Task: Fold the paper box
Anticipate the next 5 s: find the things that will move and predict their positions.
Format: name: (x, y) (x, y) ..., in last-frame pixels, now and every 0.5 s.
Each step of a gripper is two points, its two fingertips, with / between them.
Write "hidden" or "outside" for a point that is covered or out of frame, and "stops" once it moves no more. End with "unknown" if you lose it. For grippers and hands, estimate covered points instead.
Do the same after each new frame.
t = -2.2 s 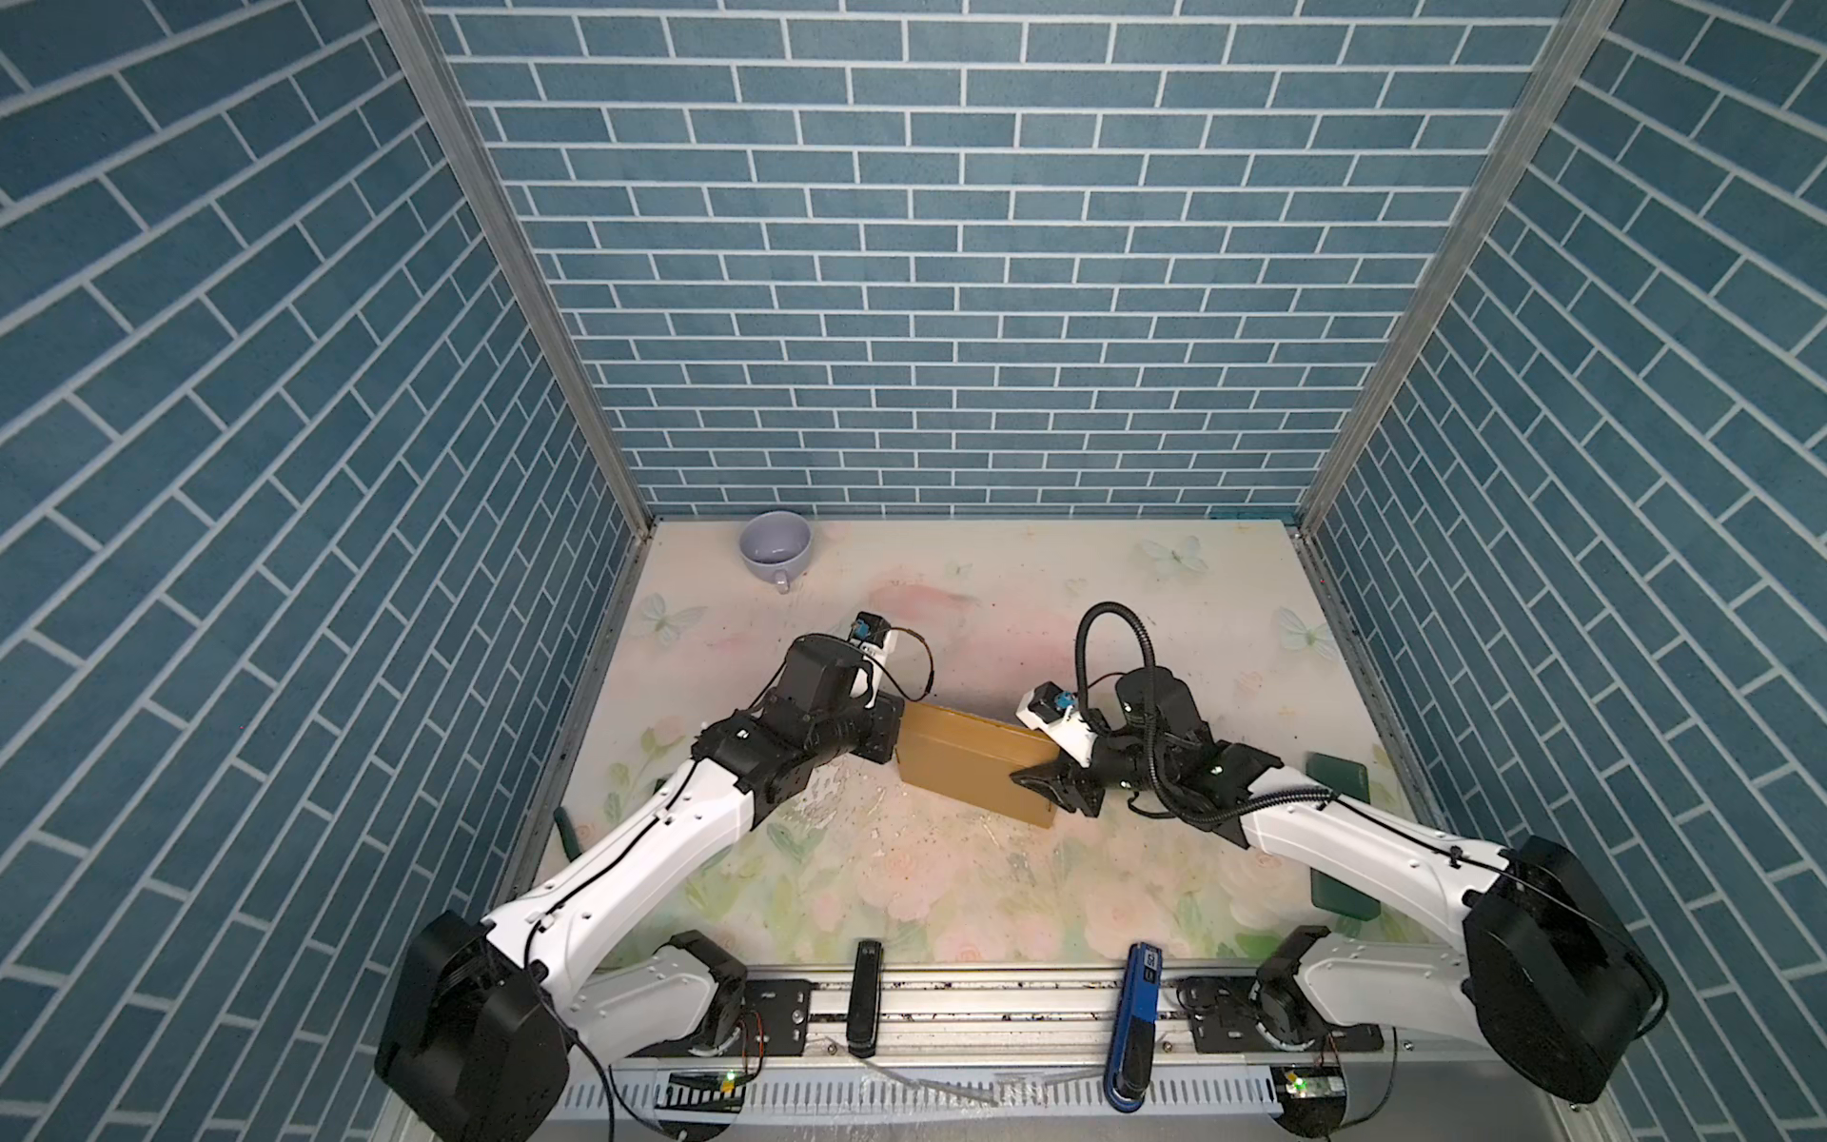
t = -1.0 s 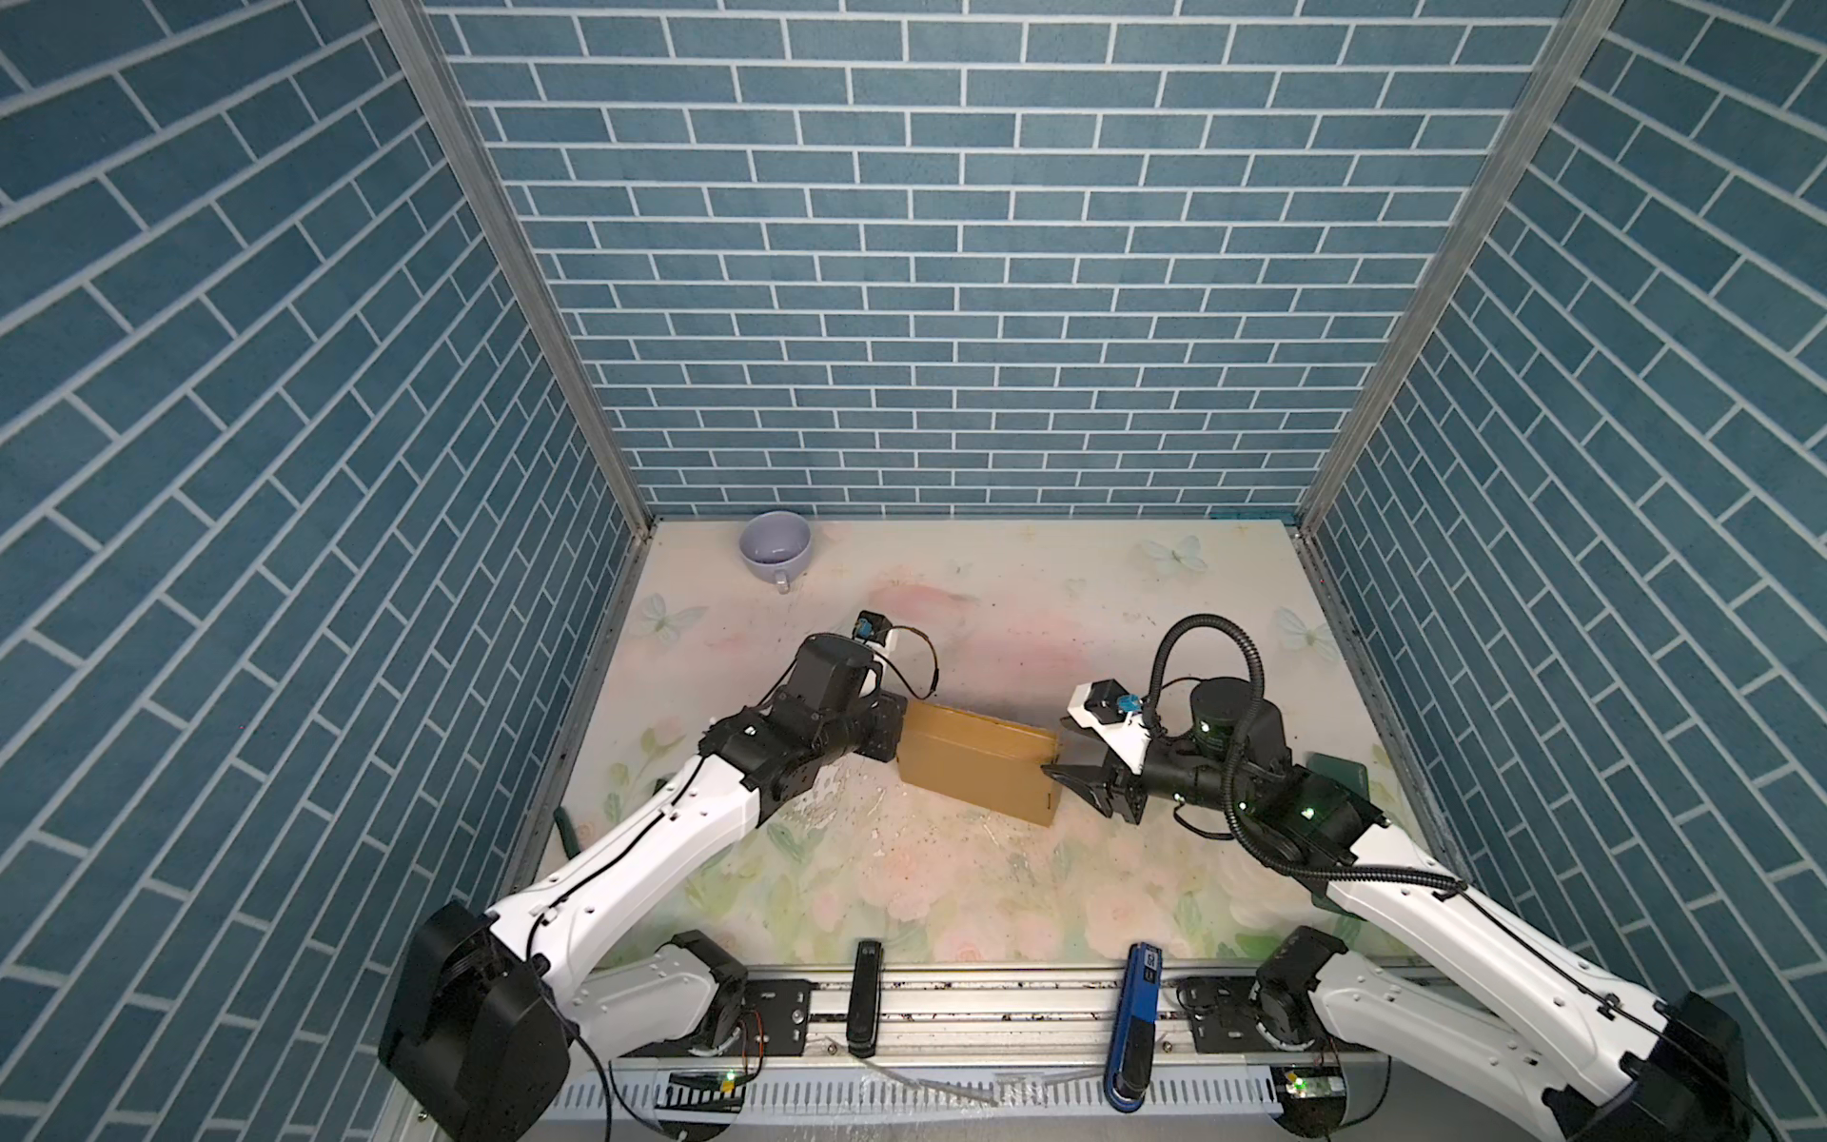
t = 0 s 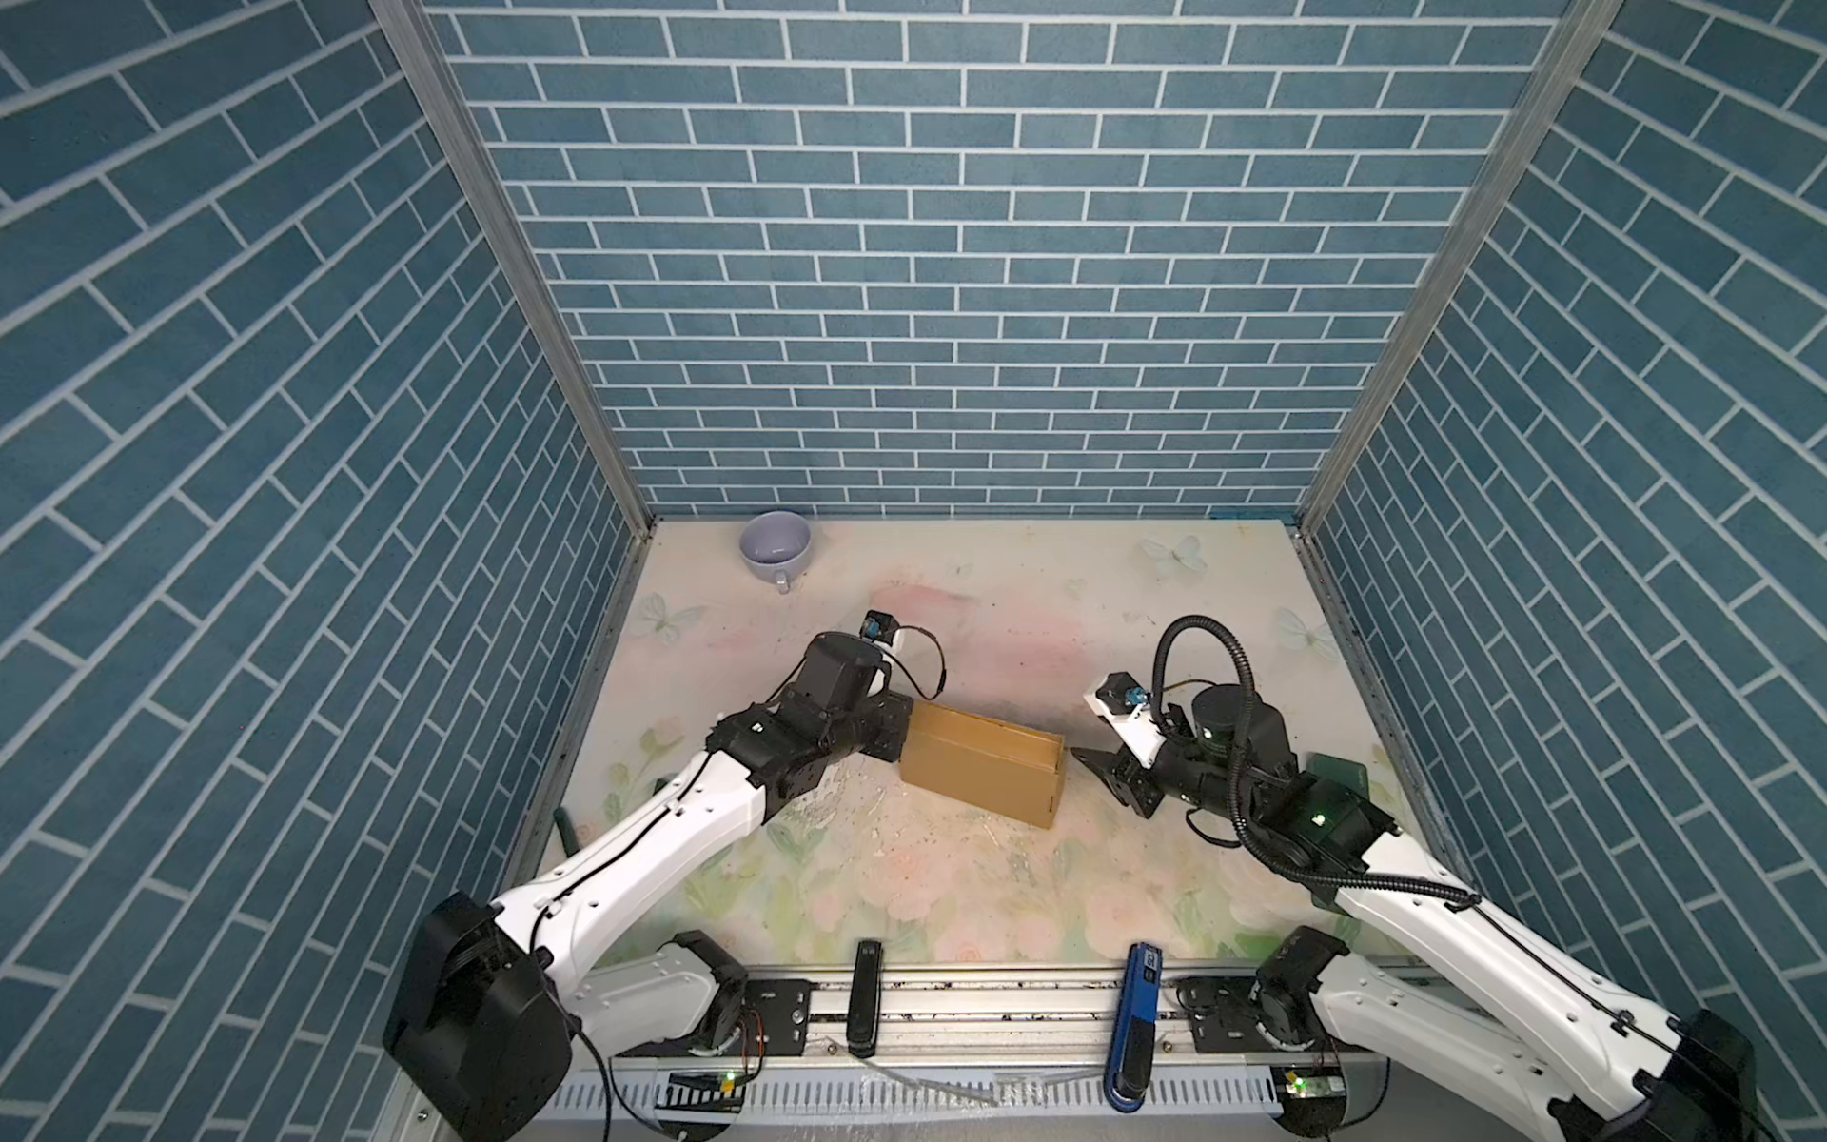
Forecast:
robot's right gripper: (1073, 749)/(1098, 717) (1070, 753)/(1093, 721) (1067, 756)/(1090, 724) (1065, 758)/(1088, 726) (1066, 759)/(1088, 727) (1056, 773)/(1076, 735) (1045, 777)/(1059, 734) (1031, 785)/(1042, 743) (1020, 782)/(1031, 743) stops

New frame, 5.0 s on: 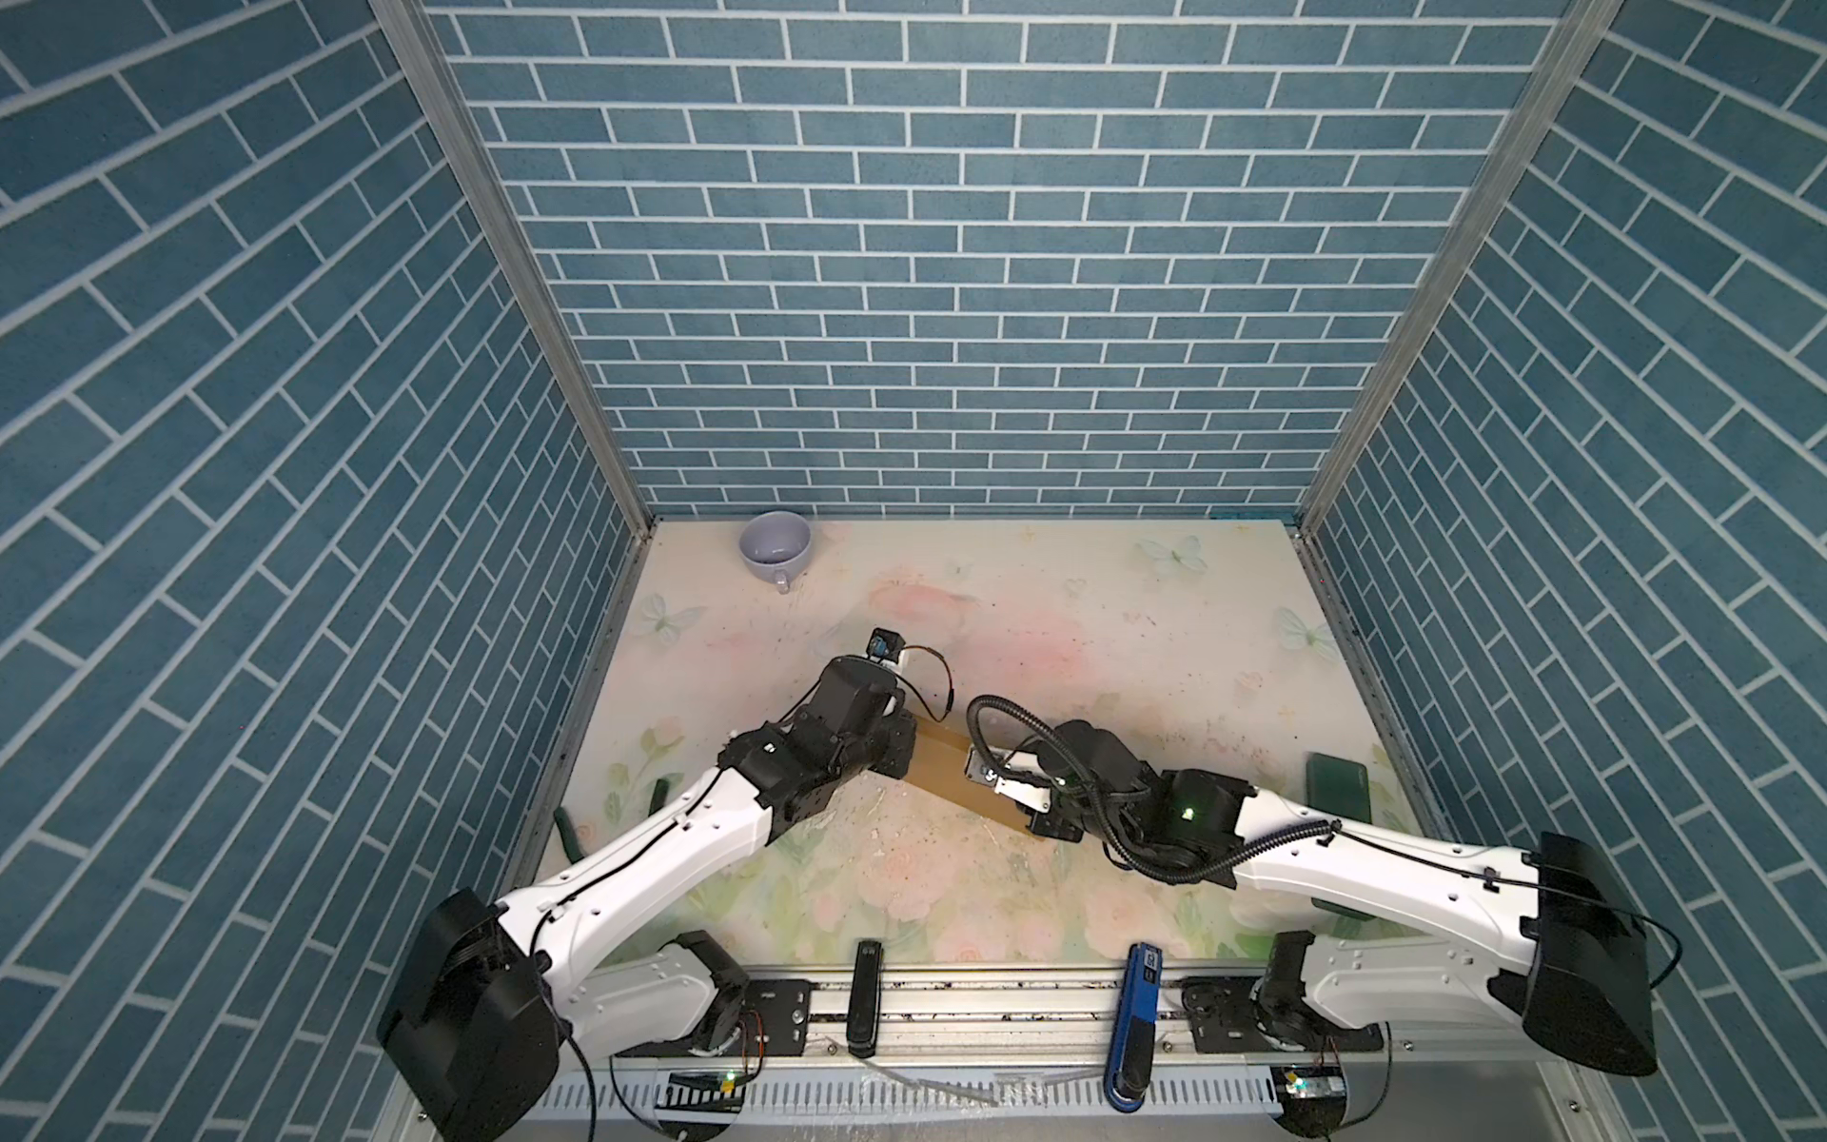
robot's left gripper: (895, 717)/(911, 722) (883, 722)/(916, 732) (870, 745)/(911, 761) (876, 707)/(924, 718) (888, 705)/(932, 713) (885, 682)/(931, 690) (903, 686)/(946, 693) stops
robot's right gripper: (1013, 776)/(1020, 751) (1011, 771)/(1019, 746) (1009, 768)/(1017, 745) (1008, 769)/(1017, 745) (1009, 768)/(1017, 745) (1009, 768)/(1017, 746) (1009, 768)/(1017, 746) (1025, 759)/(1041, 729) (1060, 725)/(1088, 712) (1074, 754)/(1100, 762) (1053, 752)/(1075, 764)

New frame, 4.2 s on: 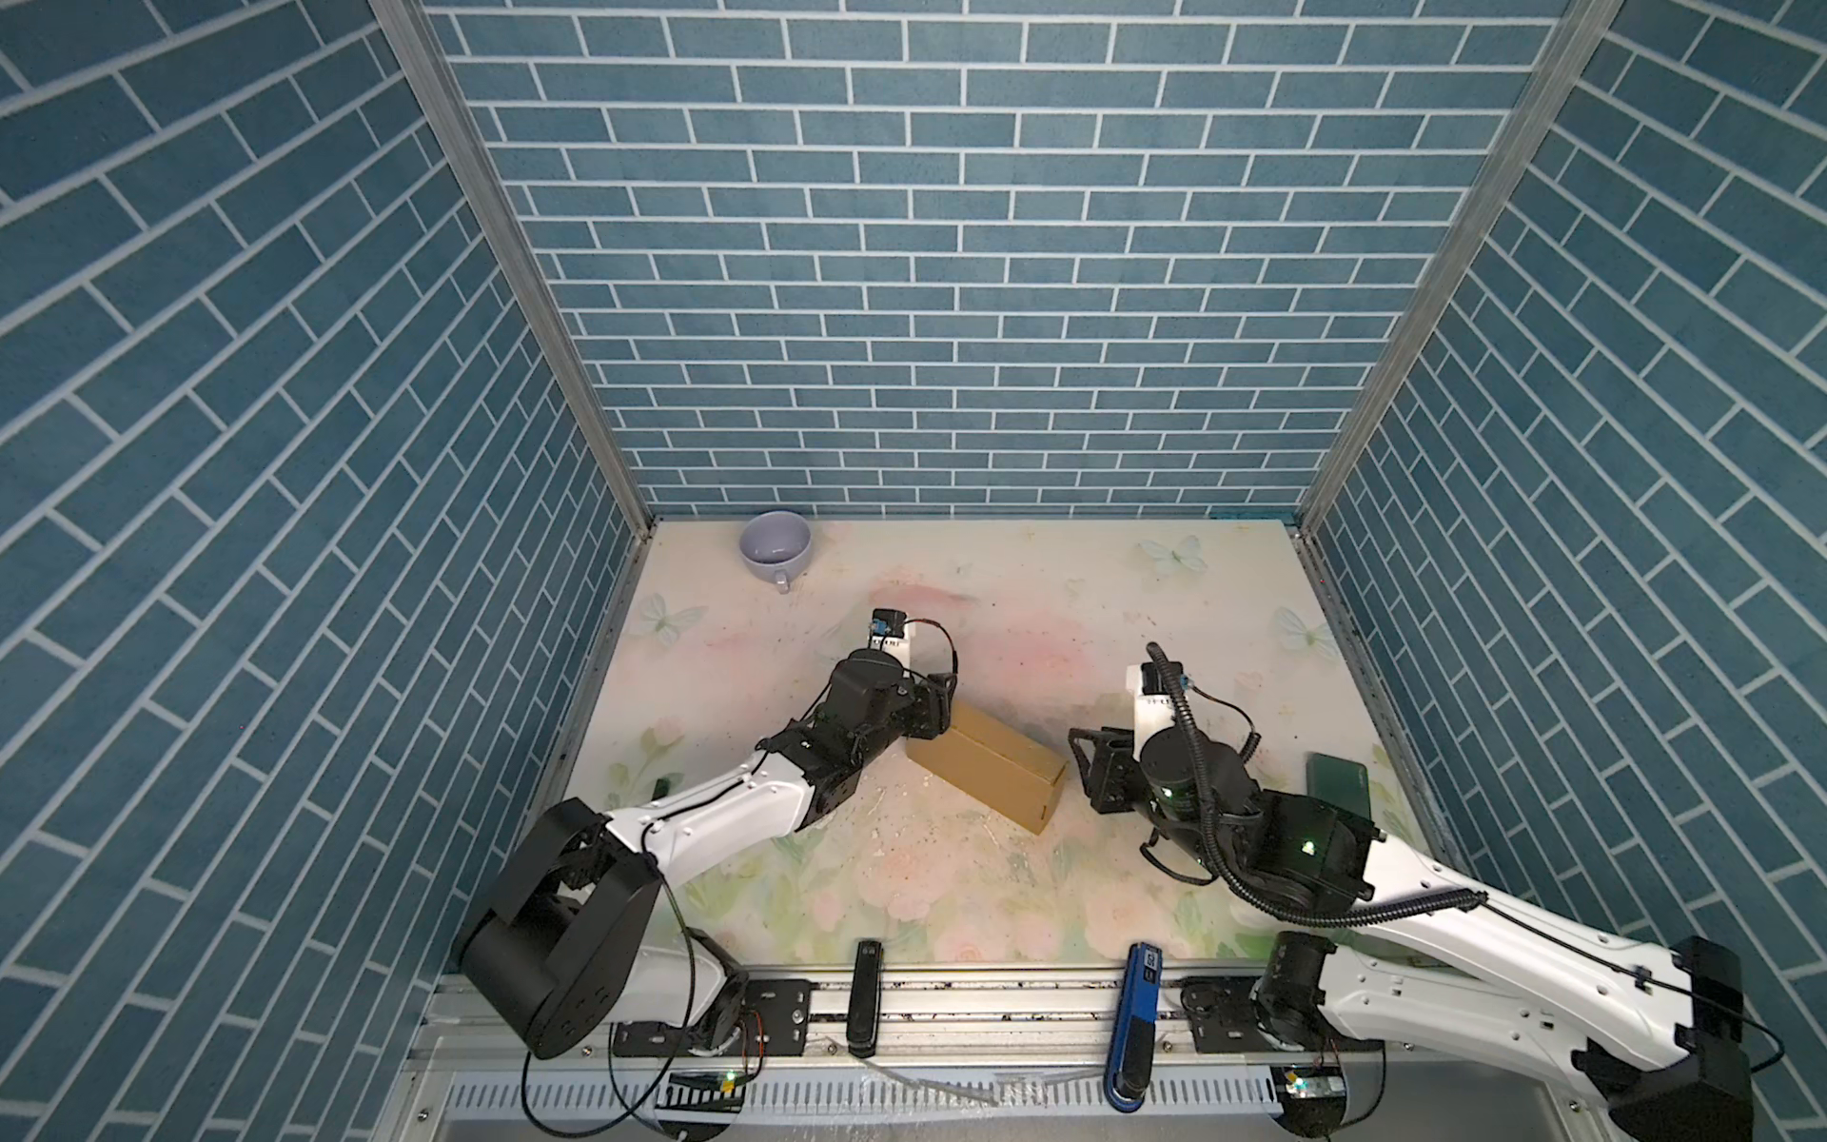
robot's left gripper: (913, 677)/(955, 682) (913, 677)/(955, 681) (913, 677)/(956, 681) (912, 679)/(958, 685) (896, 692)/(946, 704) (871, 711)/(916, 720) (868, 728)/(911, 735) (874, 699)/(917, 705) (878, 710)/(915, 715) (867, 748)/(900, 751) (869, 790)/(895, 791)
robot's right gripper: (1072, 733)/(1100, 733) (1067, 751)/(1090, 762) (1053, 761)/(1067, 770) (1061, 763)/(1066, 767) (1062, 760)/(1067, 764) (1059, 757)/(1064, 761) (1059, 757)/(1064, 761) (1061, 758)/(1067, 762) (1061, 758)/(1067, 761) (1055, 762)/(1060, 765) (1052, 787)/(1058, 789)

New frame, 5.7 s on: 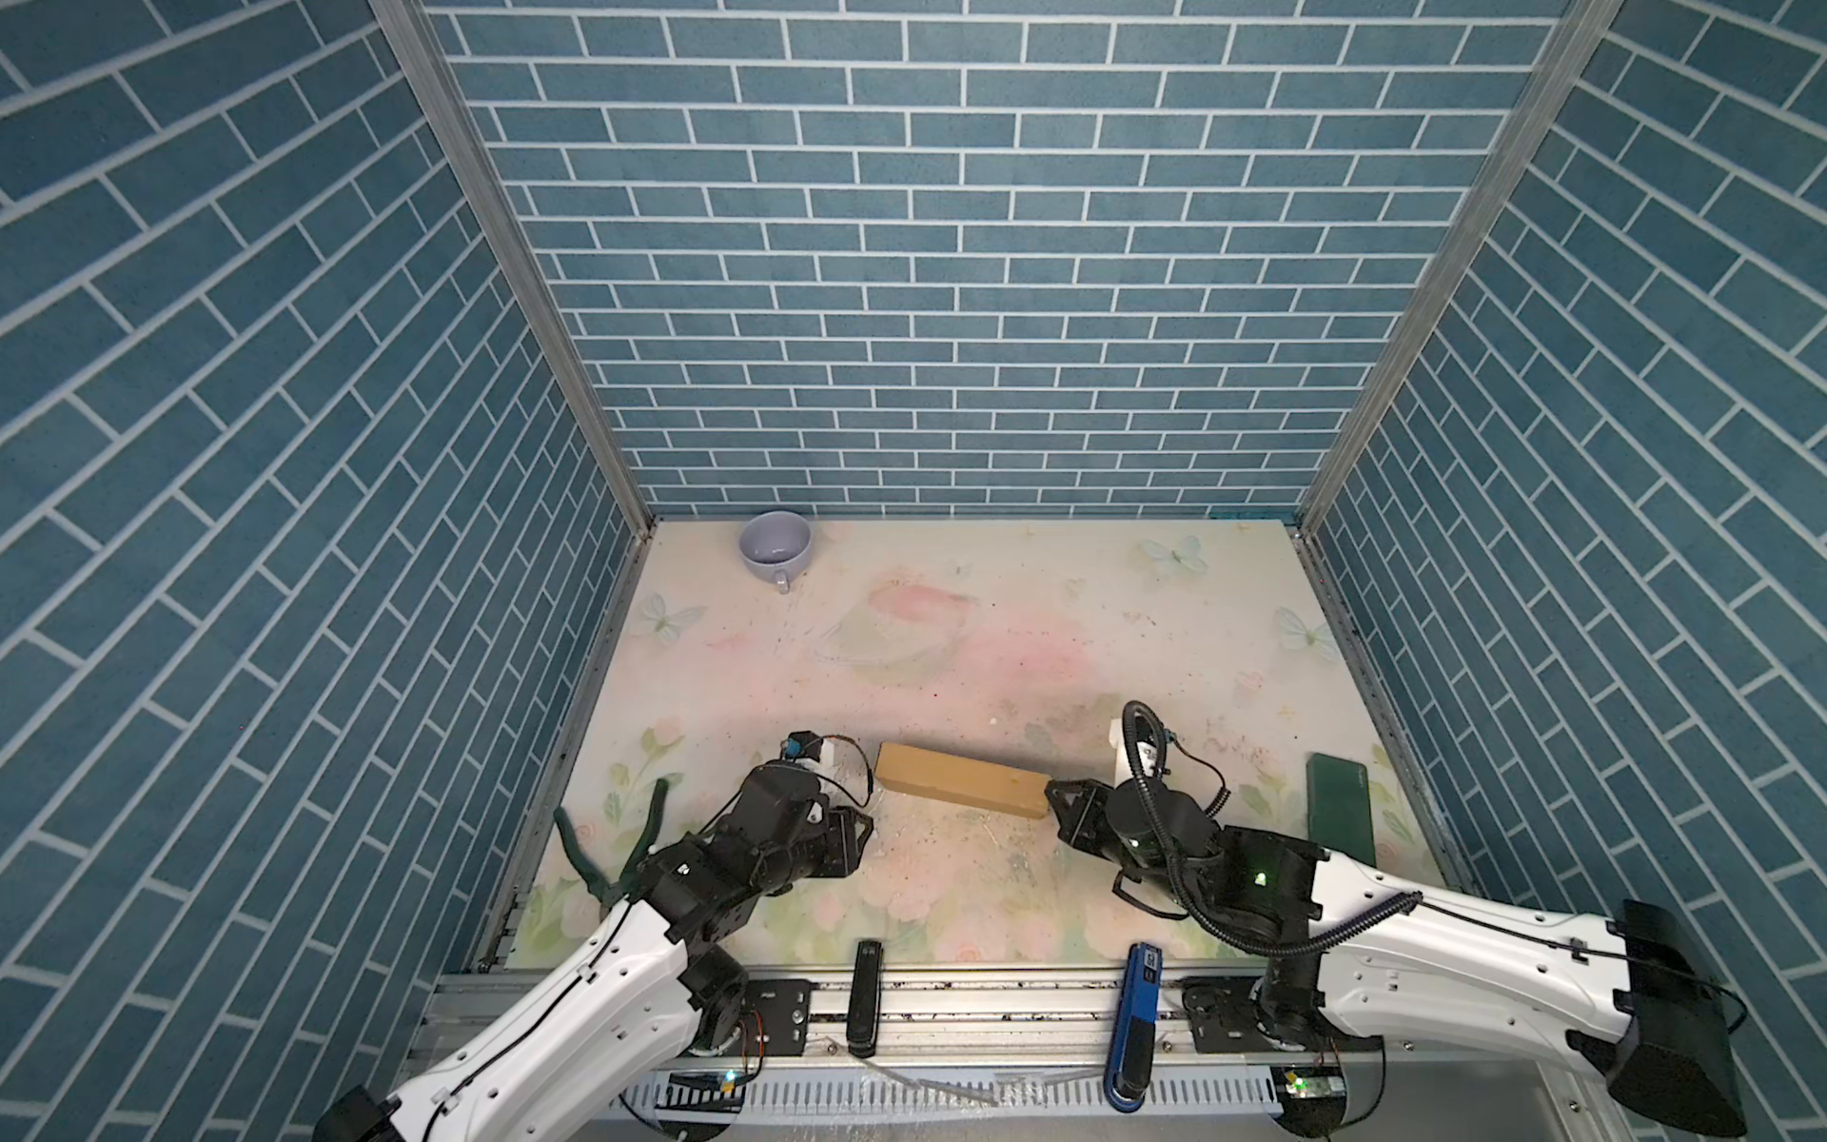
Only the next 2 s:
robot's left gripper: (844, 826)/(872, 825) (835, 804)/(867, 804) (777, 710)/(856, 711) (659, 705)/(737, 688) (672, 710)/(745, 697)
robot's right gripper: (1049, 793)/(1055, 795) (1081, 832)/(1091, 835) (1127, 723)/(1203, 737) (1242, 699)/(1324, 719) (1240, 694)/(1315, 711)

